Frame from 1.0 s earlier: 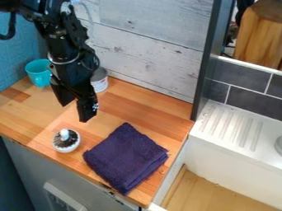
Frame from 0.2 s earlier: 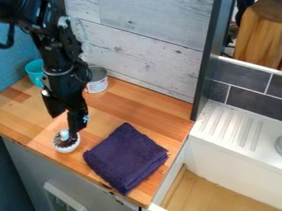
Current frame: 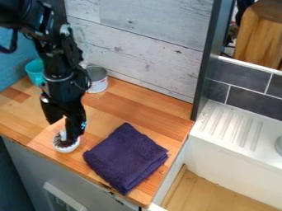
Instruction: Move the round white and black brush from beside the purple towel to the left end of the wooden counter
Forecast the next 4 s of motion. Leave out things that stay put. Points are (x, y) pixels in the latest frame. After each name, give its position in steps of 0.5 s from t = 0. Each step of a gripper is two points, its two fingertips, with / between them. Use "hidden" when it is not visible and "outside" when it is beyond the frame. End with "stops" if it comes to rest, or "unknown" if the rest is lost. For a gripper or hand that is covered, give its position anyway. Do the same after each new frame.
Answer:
round white and black brush: (67, 141) (67, 141) (66, 141) (62, 117) (38, 89) (13, 90) (8, 104) stops
black robot gripper: (53, 123)/(70, 140) (53, 130)/(69, 144) (60, 138)/(67, 141) (56, 117)/(62, 120) (33, 90)/(40, 93) (7, 92)/(14, 94) (1, 103)/(11, 106) (0, 93)/(19, 101) (1, 71)/(30, 81)

